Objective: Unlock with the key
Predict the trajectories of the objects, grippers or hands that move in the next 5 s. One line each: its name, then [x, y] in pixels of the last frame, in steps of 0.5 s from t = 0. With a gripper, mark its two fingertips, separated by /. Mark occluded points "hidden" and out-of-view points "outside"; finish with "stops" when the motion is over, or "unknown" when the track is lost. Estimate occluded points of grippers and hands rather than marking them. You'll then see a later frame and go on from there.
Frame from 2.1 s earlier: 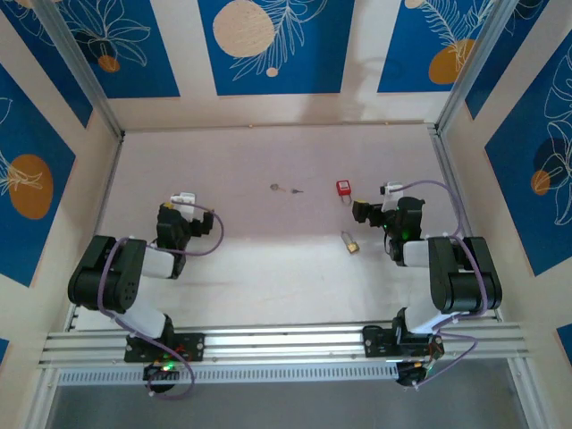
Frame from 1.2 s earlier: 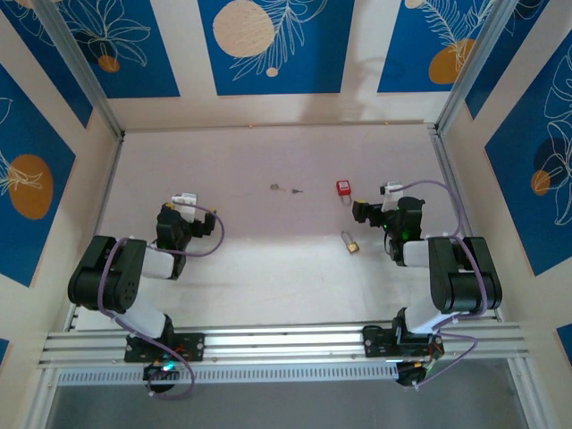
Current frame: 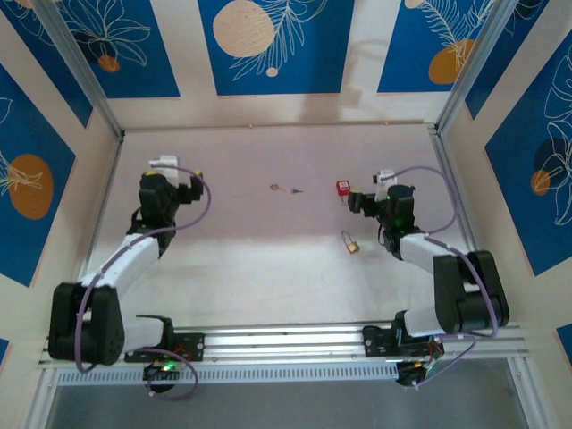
red padlock: [344, 191] [344, 191] [344, 191] [344, 191] [344, 191] [344, 191] [343, 191] [343, 190] [328, 198] [295, 228] [277, 245]
robot's left gripper: [160, 173]/[194, 173] [128, 162]/[160, 145] [189, 168]/[213, 156] [225, 179]/[248, 173] [229, 182]/[251, 176] [231, 182]/[252, 176] [231, 182]/[252, 176] [230, 182]/[252, 176] [229, 182]/[251, 176] [219, 179]/[242, 173] [216, 181]/[239, 174]
robot's right gripper: [355, 191]/[385, 189] [379, 153]/[401, 165] [349, 169]/[368, 174] [339, 184]/[357, 185] [335, 186]/[353, 187] [335, 189]/[351, 189] [337, 189]/[351, 189] [337, 186]/[349, 186] [330, 187]/[342, 186] [286, 228]/[298, 225] [267, 244]/[283, 238]

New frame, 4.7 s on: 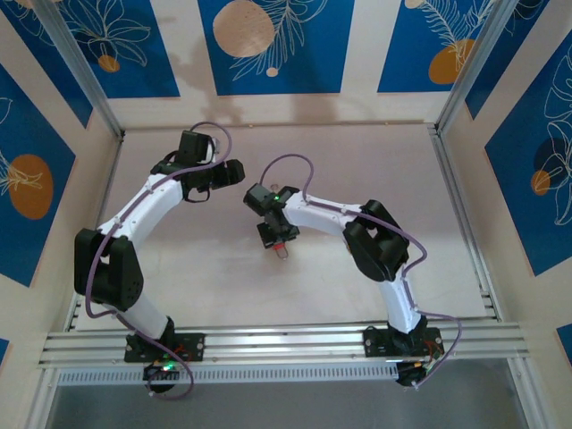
robot's left gripper: [217, 180]/[239, 174] [216, 181]/[239, 174] [216, 181]/[239, 174] [215, 180]/[238, 174] [224, 189]/[243, 183] [273, 172]/[287, 174] [268, 184]/[280, 190] [273, 187]/[294, 190] [273, 175]/[292, 170] [279, 184]/[296, 178] [287, 211]/[304, 207]
robot's right gripper: [272, 241]/[284, 237] [266, 248]/[287, 242] [255, 255]/[277, 252] [241, 243]/[260, 243] [297, 207]/[317, 211] [324, 221]/[342, 228] [328, 224]/[346, 231] [329, 225]/[347, 232] [330, 225]/[348, 232] [332, 227]/[350, 234] [334, 224]/[352, 232]

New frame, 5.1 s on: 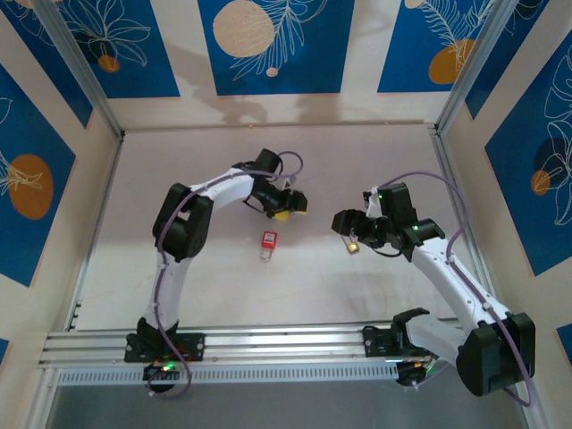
silver key with ring: hidden [292, 209] [293, 211] [293, 212] [288, 214] [290, 214] [297, 206] [308, 199] [312, 198] [307, 205] [304, 207]
robot's left gripper: [290, 217]/[306, 213] [259, 185]/[277, 179] [226, 196]/[248, 191] [226, 195]/[248, 190] [226, 195]/[248, 190] [228, 195]/[249, 190] [241, 200]/[261, 196] [258, 206]/[280, 221] [286, 200]/[298, 220] [300, 208]/[308, 224] [304, 212]/[308, 220]
robot's right gripper: [334, 224]/[352, 232] [314, 217]/[329, 221] [292, 201]/[306, 203] [291, 209]/[301, 210] [295, 212]/[296, 212] [296, 211]/[297, 211] [299, 200]/[300, 200] [311, 192]/[312, 192] [315, 187]/[316, 187] [311, 198]/[312, 198] [308, 198]/[309, 198]

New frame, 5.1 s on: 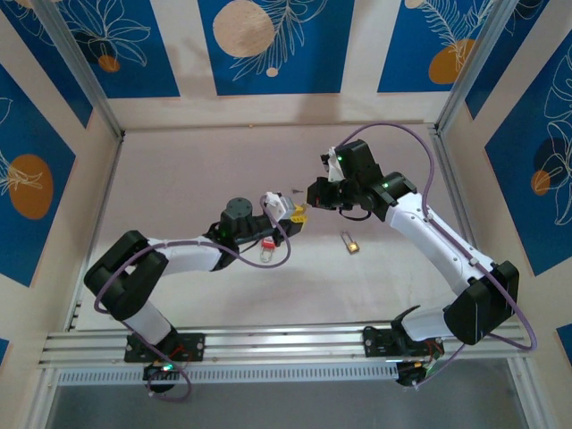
robot's left gripper: [304, 212]/[307, 218] [306, 214]/[306, 214] [305, 217]/[305, 217] [303, 218]/[304, 218] [302, 219]/[302, 219] [297, 209]/[297, 209] [295, 220]/[295, 220] [295, 222]/[295, 222] [295, 224]/[295, 224] [295, 223]/[295, 225] [285, 214]/[289, 229]
robot's right gripper: [308, 197]/[308, 197] [308, 198]/[308, 198] [313, 201]/[313, 201] [315, 204]/[315, 204] [317, 204]/[322, 205] [314, 204]/[327, 201] [303, 210]/[309, 204] [299, 213]/[303, 209] stops

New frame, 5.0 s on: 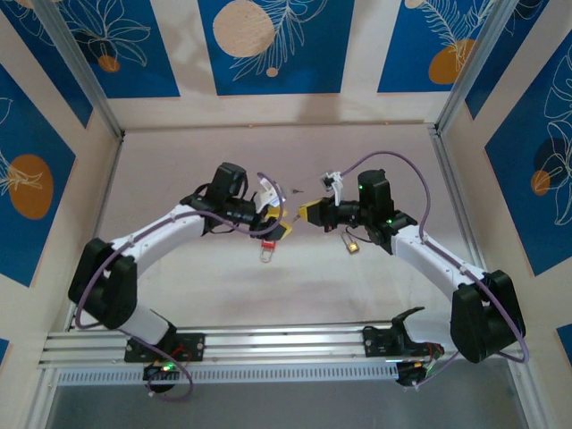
silver key with ring: [299, 216] [306, 215] [313, 214] [320, 214] [322, 213] [323, 213] stops
robot's left gripper: [286, 214]/[290, 229] [239, 193]/[259, 207] [216, 199]/[248, 206] [211, 202]/[239, 204] [225, 210]/[247, 213] [255, 226]/[272, 233] [260, 236]/[275, 241] [263, 236]/[278, 242] [267, 238]/[284, 244] [262, 242]/[276, 247] [261, 242]/[275, 249]
robot's right gripper: [301, 210]/[301, 210] [311, 201]/[312, 201] [322, 208]/[323, 207] [324, 208]/[325, 208] [326, 206]/[327, 206] [329, 205]/[329, 205] stops

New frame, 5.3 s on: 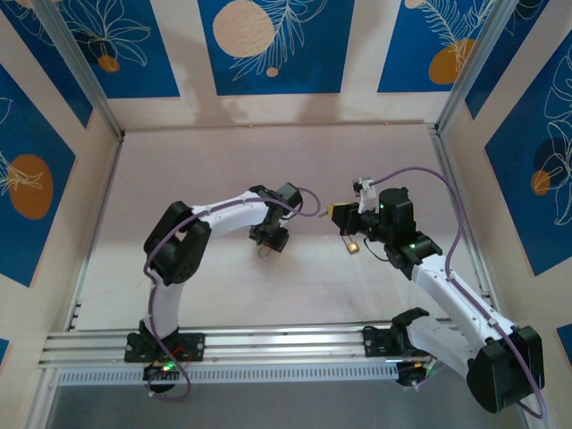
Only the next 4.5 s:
red padlock: [269, 243] [268, 243] [269, 239] [272, 230] [275, 222] [282, 228] [288, 233] stops
silver key with ring: [327, 214] [327, 214] [326, 212] [325, 207] [324, 203] [316, 209] [308, 215] [307, 220] [307, 225] [306, 227]
robot's left gripper: [262, 240]/[276, 247] [261, 240]/[273, 247] [263, 240]/[272, 245] [263, 228]/[272, 234] [271, 216]/[279, 223] [287, 224]/[294, 233] [286, 227]/[293, 237] stops
robot's right gripper: [331, 207]/[332, 207] [331, 207]/[332, 207] [332, 207]/[333, 207] [332, 209]/[333, 208] [329, 198]/[330, 198] [311, 202]/[312, 202] [313, 209]/[314, 209] [312, 218]/[312, 218] stops

